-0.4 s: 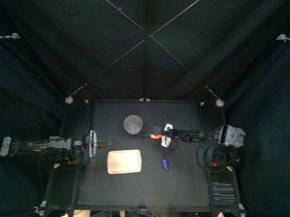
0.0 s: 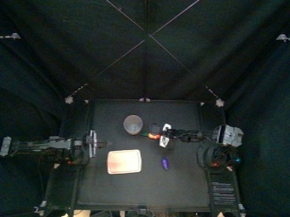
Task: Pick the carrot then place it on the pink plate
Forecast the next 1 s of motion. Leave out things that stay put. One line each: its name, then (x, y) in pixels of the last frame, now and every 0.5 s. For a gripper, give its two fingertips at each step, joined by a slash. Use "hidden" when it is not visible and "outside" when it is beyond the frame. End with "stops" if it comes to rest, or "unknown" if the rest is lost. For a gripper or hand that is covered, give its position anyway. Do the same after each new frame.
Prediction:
orange toy carrot: (153, 136) (150, 141) (144, 149)
right gripper: (153, 139)/(155, 134) (150, 144)/(151, 138) (143, 152)/(144, 146)

